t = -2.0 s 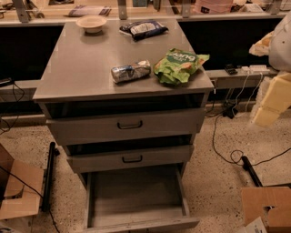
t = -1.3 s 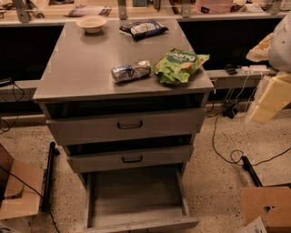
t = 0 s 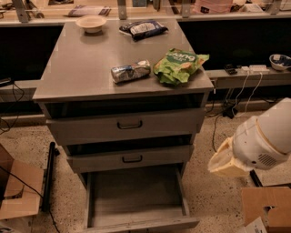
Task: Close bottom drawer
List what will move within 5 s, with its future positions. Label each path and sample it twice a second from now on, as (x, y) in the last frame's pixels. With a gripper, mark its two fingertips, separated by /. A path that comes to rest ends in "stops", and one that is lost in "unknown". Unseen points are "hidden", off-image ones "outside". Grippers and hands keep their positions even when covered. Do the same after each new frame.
robot gripper with yellow fingers: (210, 165)/(211, 171) (205, 172)/(206, 178) (197, 189)/(198, 194) (192, 200)/(193, 205) (188, 205)/(190, 209) (184, 210)/(186, 214) (182, 212)/(184, 216) (180, 212)/(182, 216) (177, 215)/(179, 219) (175, 218)/(177, 222) (175, 222)/(177, 226)

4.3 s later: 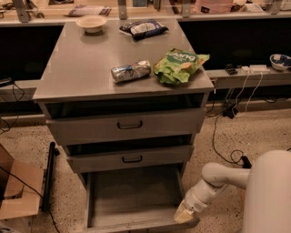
robot gripper with yellow fingers: (175, 217)/(176, 221) (175, 221)/(177, 225) (175, 224)/(177, 228) (175, 226)/(177, 230) (174, 226)/(177, 230) (173, 226)/(176, 230) (173, 225)/(175, 229) (172, 224)/(174, 228) (172, 223)/(174, 227) stops

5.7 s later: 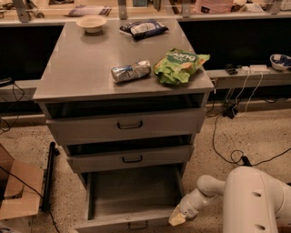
grey drawer with black handle: (135, 195) (135, 195) (135, 194) (135, 193) (135, 193) (135, 192) (135, 192) (134, 190) (134, 187) (134, 183) (133, 181)
robot gripper with yellow fingers: (169, 220)/(171, 224) (168, 219)/(171, 224) (167, 218)/(170, 223) (167, 218)/(169, 222) (167, 217)/(169, 222) (166, 217)/(169, 221) (166, 216)/(168, 220) (165, 214)/(168, 220) (165, 208)/(167, 221) (165, 202)/(166, 223) (158, 203)/(158, 220)

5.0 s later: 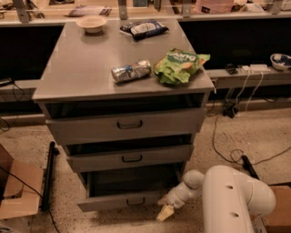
grey drawer with black handle: (133, 181) (133, 179) (133, 177) (133, 177) (133, 176) (133, 176) (132, 174) stops
robot gripper with yellow fingers: (158, 203)/(158, 220) (156, 210)/(157, 217) (155, 208)/(157, 212) (155, 206)/(157, 210) (155, 202)/(156, 205) (155, 200)/(157, 204) (156, 196)/(157, 199) (155, 190)/(157, 194) (155, 189)/(157, 193) (155, 189)/(157, 195) (155, 187)/(156, 200)

